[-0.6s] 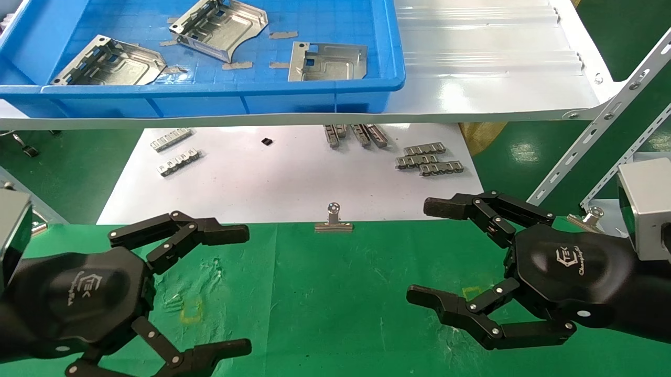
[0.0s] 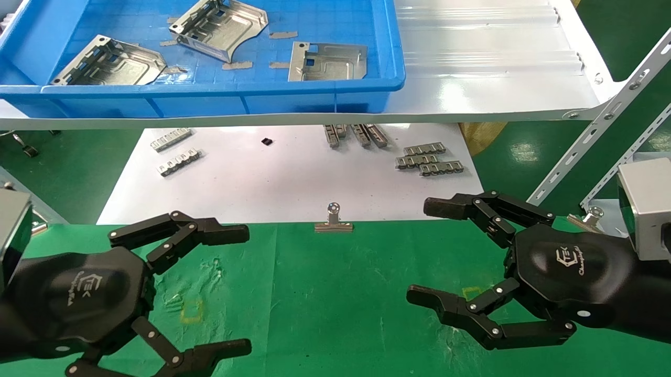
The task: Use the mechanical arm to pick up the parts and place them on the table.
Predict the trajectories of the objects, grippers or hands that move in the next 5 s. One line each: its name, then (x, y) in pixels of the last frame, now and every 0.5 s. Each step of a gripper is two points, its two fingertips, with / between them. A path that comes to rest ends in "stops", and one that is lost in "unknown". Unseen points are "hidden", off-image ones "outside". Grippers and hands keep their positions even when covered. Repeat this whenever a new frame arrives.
stamped metal bracket with curved cutout: (219, 27) (219, 27) (219, 27) (219, 27) (220, 28) (221, 28) (220, 25) (214, 7) (221, 68) (225, 182) (186, 303)
robot's left gripper: (248, 332)/(245, 239) (248, 332)/(245, 239) (248, 329)/(245, 236) (267, 158)/(248, 90) outside outside (207, 5)/outside outside outside (227, 160)/(226, 151) (201, 261)/(202, 254)
robot's right gripper: (415, 289)/(424, 201) (414, 287)/(423, 202) (407, 274)/(415, 209) (401, 252)/(405, 224) (400, 241)/(401, 234) (400, 241)/(401, 234) (401, 251)/(404, 225) (406, 273)/(414, 209) (413, 286)/(423, 202) stops

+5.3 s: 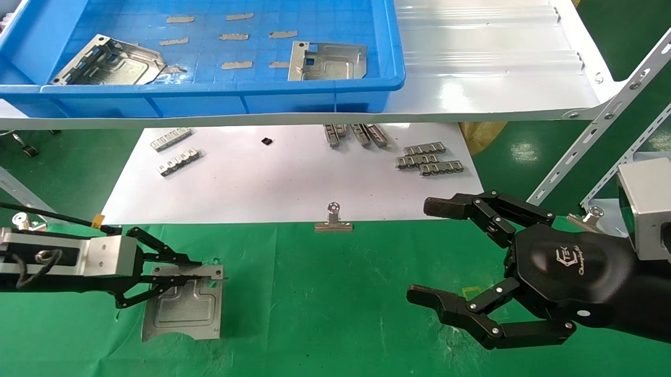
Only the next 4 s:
robot's left gripper: (198, 270)/(199, 263) (203, 273)/(204, 259) (206, 273)/(204, 240) (214, 277)/(210, 229) (231, 277)/(224, 221) (242, 283)/(234, 218) (247, 307)/(242, 227) (248, 339)/(246, 242) (248, 335)/(245, 240)

